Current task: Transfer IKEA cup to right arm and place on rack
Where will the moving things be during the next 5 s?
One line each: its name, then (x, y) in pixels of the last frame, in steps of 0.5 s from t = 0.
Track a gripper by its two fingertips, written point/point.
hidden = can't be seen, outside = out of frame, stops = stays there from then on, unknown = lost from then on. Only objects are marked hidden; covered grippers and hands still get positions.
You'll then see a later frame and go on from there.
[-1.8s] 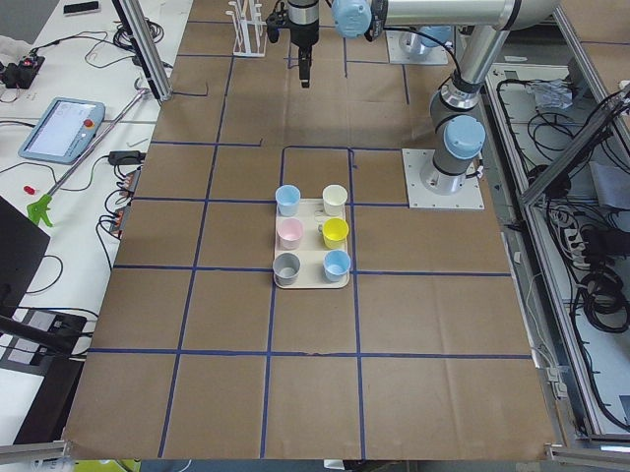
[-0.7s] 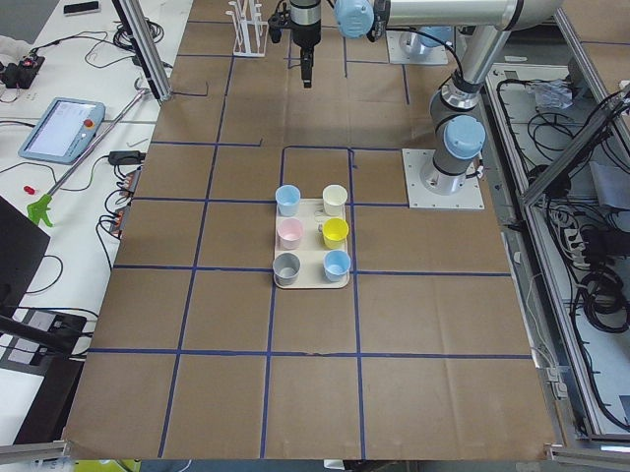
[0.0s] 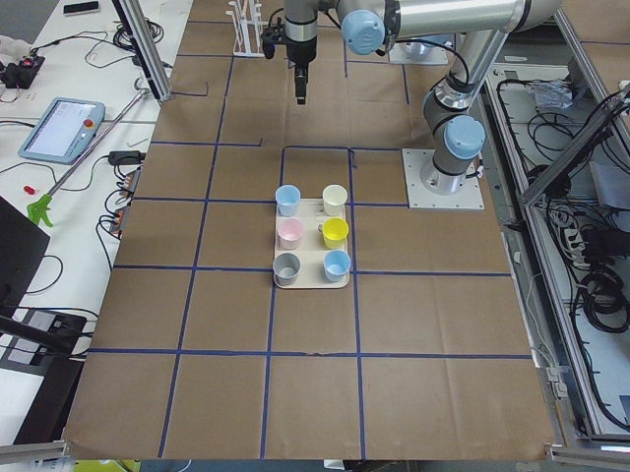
light blue cup: (287, 200) (287, 200) (287, 200) (287, 200) (287, 200) (287, 200) (287, 200) (289, 199) (289, 185) (281, 135) (272, 87)
robot's left gripper: (302, 106)/(303, 85) (300, 148)/(302, 124) (292, 168)/(294, 143) (291, 184)/(292, 162) (291, 192)/(292, 170) (290, 198)/(292, 177) (291, 198)/(292, 183) (292, 194)/(292, 193) (294, 182)/(294, 181) (284, 123)/(284, 122) (278, 78)/(278, 77)
robot's right gripper: outside outside outside outside outside outside (287, 4)/outside (280, 4)/(291, 6) outside/(287, 6) outside outside/(282, 3)

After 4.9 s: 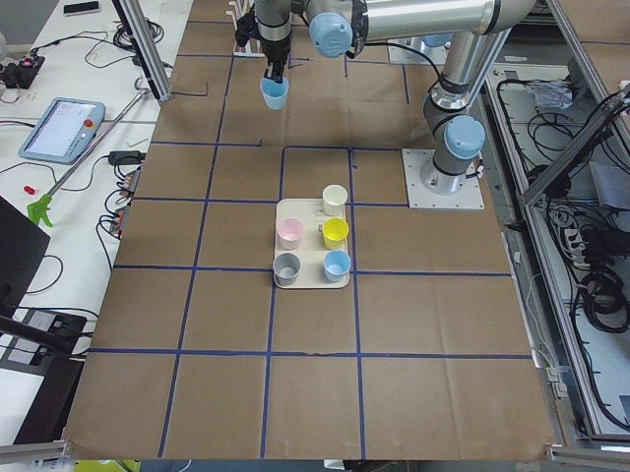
light blue cup: (275, 93) (259, 58) (258, 41) (271, 40) (282, 39) (283, 39) stops
robot's left gripper: (280, 85)/(280, 85) (263, 47)/(264, 46) (261, 33)/(261, 32) (279, 38)/(280, 37) (295, 35)/(295, 34) stops
robot's right gripper: outside/(281, 2) outside/(281, 5) outside/(282, 16) (270, 4)/(285, 25) (272, 13)/(289, 33) (275, 20)/(293, 38) (276, 21)/(294, 39) (278, 26)/(296, 44) (279, 30)/(298, 47) (278, 30)/(296, 47) (278, 32)/(293, 46)

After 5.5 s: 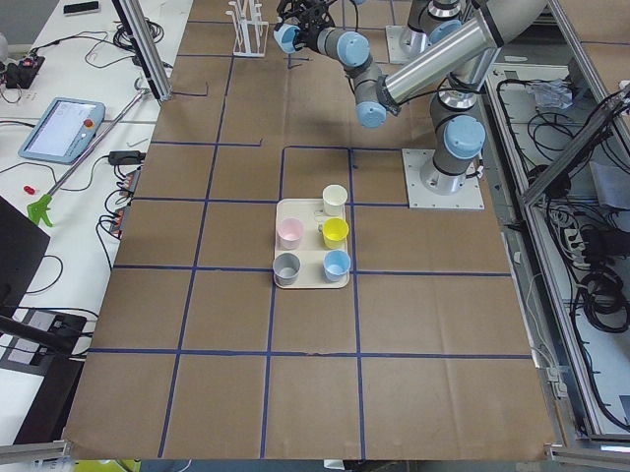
light blue cup: (287, 37) (287, 37) (283, 33) (271, 24) (247, 6) hidden hidden hidden hidden (230, 4) (230, 7)
robot's left gripper: (297, 32)/(298, 31) (292, 34)/(301, 28) (281, 47)/(301, 30) (267, 67)/(284, 46) (255, 93)/(263, 69) (290, 92)/(290, 71) (306, 88)/(304, 68) (307, 86)/(306, 66) (313, 92)/(313, 72) (333, 130)/(334, 107) (348, 161)/(349, 137)
robot's right gripper: (278, 33)/(292, 46) (278, 33)/(292, 46) (272, 27)/(286, 40) (249, 3)/(259, 18) outside/(245, 3) outside outside outside outside (224, 1)/outside (225, 5)/outside

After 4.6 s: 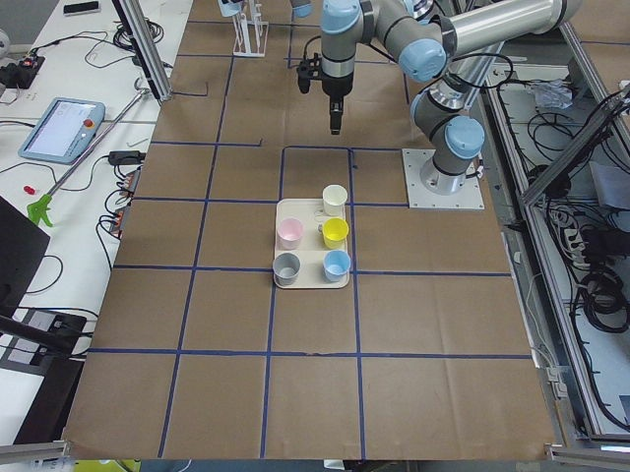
light blue cup: (230, 4) (230, 7) (231, 20) stops
cream cup: (335, 200) (335, 200) (335, 200) (335, 200) (335, 200) (335, 200) (324, 192) (313, 183) (286, 132) (257, 73) (257, 53)
robot's left gripper: (338, 139)/(340, 115) (348, 164)/(349, 140) (341, 180)/(342, 157) (337, 196)/(338, 174) (339, 200)/(340, 178) (339, 198)/(339, 185) (332, 192)/(332, 192) (312, 168)/(312, 168) (284, 115)/(284, 114) (263, 64)/(264, 63) (251, 32)/(251, 32)
robot's right gripper: (225, 2)/outside (226, 6)/outside (227, 6)/outside outside outside outside outside outside outside/(286, 9) outside/(289, 13) outside/(291, 16)

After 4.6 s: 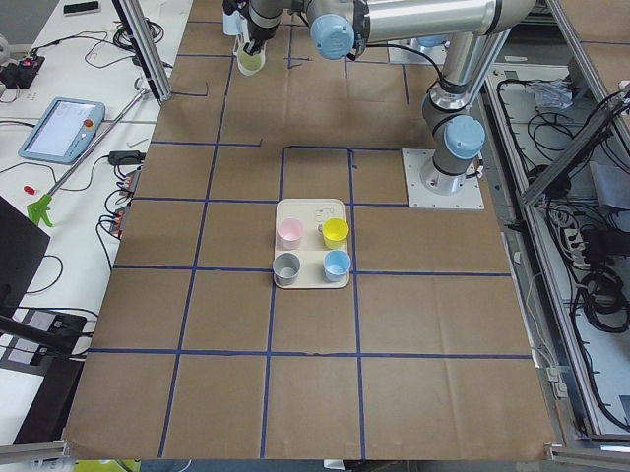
cream cup: (251, 60) (258, 50) (266, 41) (273, 31) (276, 30) (280, 28) (284, 27) stops
robot's left gripper: (259, 53)/(259, 52) (251, 30)/(252, 29) (269, 26)/(270, 26) (288, 26)/(288, 26) (295, 23)/(296, 22) (296, 22)/(296, 21) (295, 22)/(296, 22) (295, 22)/(296, 21) (296, 21)/(296, 20) (295, 20)/(297, 18) (286, 28)/(305, 11)
robot's right gripper: outside/(290, 14) outside/(291, 17) (281, 1)/(294, 22) (282, 4)/(296, 26) (284, 9)/(299, 31) (285, 10)/(299, 32) (281, 13)/(296, 34) (275, 14)/(290, 35) (275, 20)/(286, 36) stops

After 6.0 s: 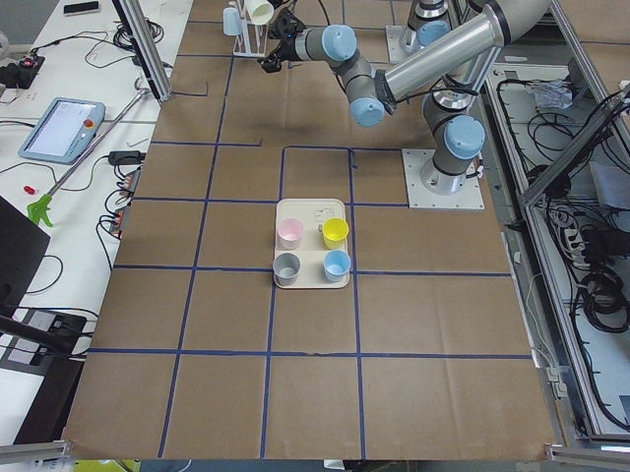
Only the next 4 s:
cream cup: (259, 10) hidden hidden hidden hidden hidden hidden hidden (236, 1)
robot's left gripper: (259, 67)/(271, 42) (274, 100)/(276, 77) (304, 96)/(302, 76) stops
robot's right gripper: outside/(255, 11) outside outside outside outside outside outside outside outside

